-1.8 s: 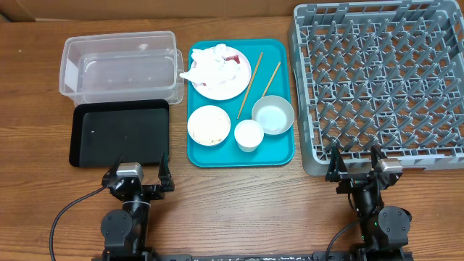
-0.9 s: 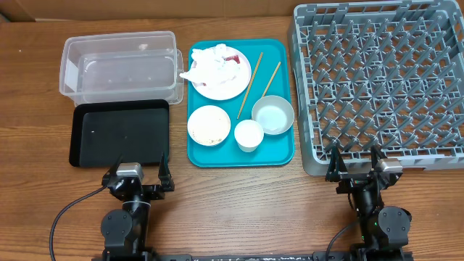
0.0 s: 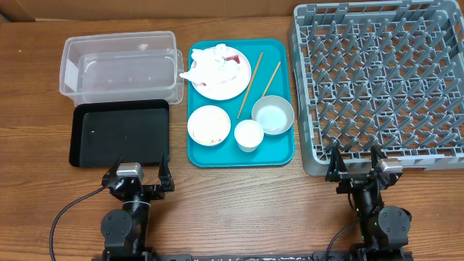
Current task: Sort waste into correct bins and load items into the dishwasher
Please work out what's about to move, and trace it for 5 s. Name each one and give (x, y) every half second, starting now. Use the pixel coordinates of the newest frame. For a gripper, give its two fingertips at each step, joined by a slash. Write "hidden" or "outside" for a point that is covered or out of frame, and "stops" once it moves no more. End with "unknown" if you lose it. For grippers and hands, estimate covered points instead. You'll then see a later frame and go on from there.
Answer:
robot's left gripper: (125, 155)/(163, 154) (125, 155)/(163, 154) (125, 155)/(163, 154) (125, 155)/(163, 154) (125, 155)/(163, 154) (125, 155)/(163, 154) (125, 155)/(163, 154) (125, 155)/(163, 154) (128, 151)/(167, 152) (120, 142)/(165, 148) (120, 95)/(166, 102)
robot's right gripper: (338, 150)/(377, 148) (338, 150)/(377, 148) (338, 150)/(377, 148) (338, 150)/(377, 148) (338, 150)/(377, 148) (338, 150)/(377, 148) (338, 150)/(377, 148) (338, 150)/(377, 147) (340, 147)/(380, 143) (340, 150)/(382, 141) (345, 138)/(391, 129)

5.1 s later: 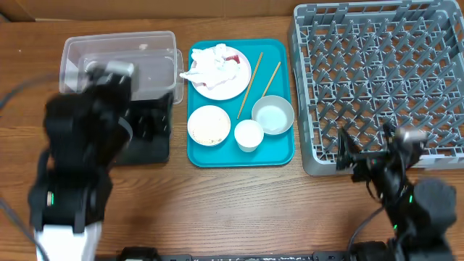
crumpled white napkin: (211, 65) (211, 65) (211, 65) (211, 67) (211, 68) (209, 72) (191, 55) (162, 64) (137, 76) stops
red wrapper: (222, 68) (222, 68) (222, 68) (222, 70) (221, 73) (222, 78) (210, 47) (183, 58) (159, 76) stops
robot's left gripper: (129, 79)/(175, 89) (182, 29)/(220, 47) (207, 25)/(234, 48) (214, 45)/(237, 66) (213, 63)/(236, 81) (223, 76)/(225, 77) (215, 41)/(215, 41) (141, 47)/(142, 46) (124, 62)/(155, 53) (111, 29)/(143, 23) (177, 92)/(202, 91)
robot's right gripper: (345, 131)/(390, 123) (330, 98)/(372, 94) (315, 105)/(351, 103) (316, 107)/(352, 105) (316, 107)/(353, 105) (317, 107)/(354, 105) (317, 104)/(353, 102) stops

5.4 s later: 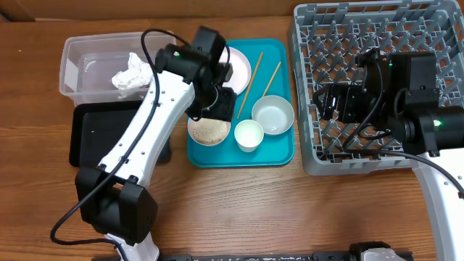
small pink bowl: (209, 125) (209, 125) (209, 123) (209, 121) (204, 117) (183, 99) (143, 114) (144, 121) (139, 123) (132, 114) (141, 110)
pile of rice: (209, 130) (209, 130) (209, 128) (208, 126) (202, 121) (180, 103) (138, 121) (136, 131) (128, 143) stops
robot's left gripper: (210, 115)/(230, 117) (223, 103)/(236, 103) (227, 121)/(234, 121) (229, 124)/(229, 124) (226, 116)/(226, 116) (207, 92)/(207, 92) (155, 109)/(155, 109) (151, 114)/(151, 114) (138, 122)/(138, 122) (126, 111)/(126, 111) (125, 109)/(125, 109)

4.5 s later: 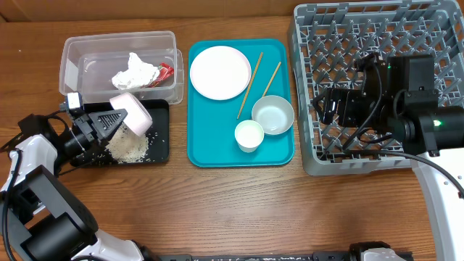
small pink bowl: (132, 114) (141, 110) (150, 106) (179, 111) (207, 118) (212, 121) stops
white cup: (249, 136) (249, 136) (249, 136) (249, 136) (249, 136) (249, 136) (249, 136) (249, 137) (243, 126) (240, 110) (250, 99)
robot's left gripper: (126, 111)/(126, 111) (125, 109)/(125, 109) (128, 107)/(128, 107) (211, 103)/(211, 103) (224, 124)/(225, 124) (224, 103)/(242, 106) (237, 126)/(248, 131) (240, 134)/(240, 134) (233, 121)/(233, 121) (227, 108)/(227, 108) (241, 95)/(241, 95)
robot's right gripper: (318, 108)/(355, 106) (318, 110)/(355, 108) (318, 110)/(355, 108) (318, 110)/(355, 108) (318, 110)/(355, 108) (318, 110)/(355, 108) (318, 110)/(355, 108) (318, 110)/(355, 108) (312, 99)/(347, 95) (299, 98)/(327, 90) (279, 108)/(293, 88)

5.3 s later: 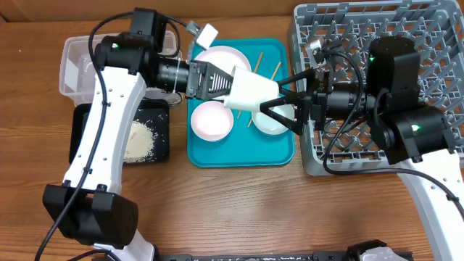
white cup: (252, 91) (247, 85) (247, 85) (282, 99) (317, 113) (336, 125) (333, 133) (329, 142) (327, 146) hidden hidden
robot's left gripper: (242, 85)/(242, 85) (240, 80)/(240, 80) (241, 79)/(240, 79) (239, 77)/(238, 79) (219, 85)/(230, 87) (192, 90)/(211, 92) (189, 90)/(209, 93) (189, 90)/(209, 93) (174, 84)/(197, 86) (131, 78)/(168, 75) (128, 78)/(168, 74)
robot's right gripper: (265, 115)/(276, 89) (255, 108)/(263, 80) (248, 103)/(253, 81) (285, 81)/(295, 70) (334, 111)/(357, 116) (335, 136)/(361, 140) (328, 138)/(362, 143) (325, 115)/(356, 121) (264, 93)/(288, 94) (228, 118)/(245, 118) (228, 126)/(237, 126)

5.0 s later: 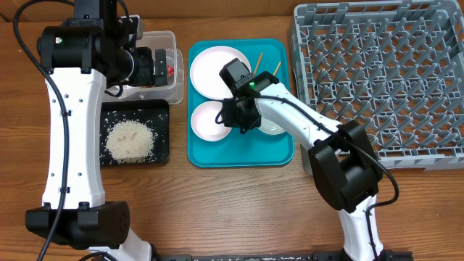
small pink bowl: (212, 121) (222, 109) (257, 57) hidden hidden (334, 20) (322, 33) (315, 48) stops
robot's right gripper: (228, 126)/(237, 126) (238, 129)/(239, 129) (324, 41)/(324, 41) outside (352, 6)/(352, 6) (347, 20)/(347, 20) (316, 30)/(331, 19) (275, 40)/(302, 21) (260, 87)/(295, 82) (260, 115)/(287, 112) (259, 124)/(283, 113)

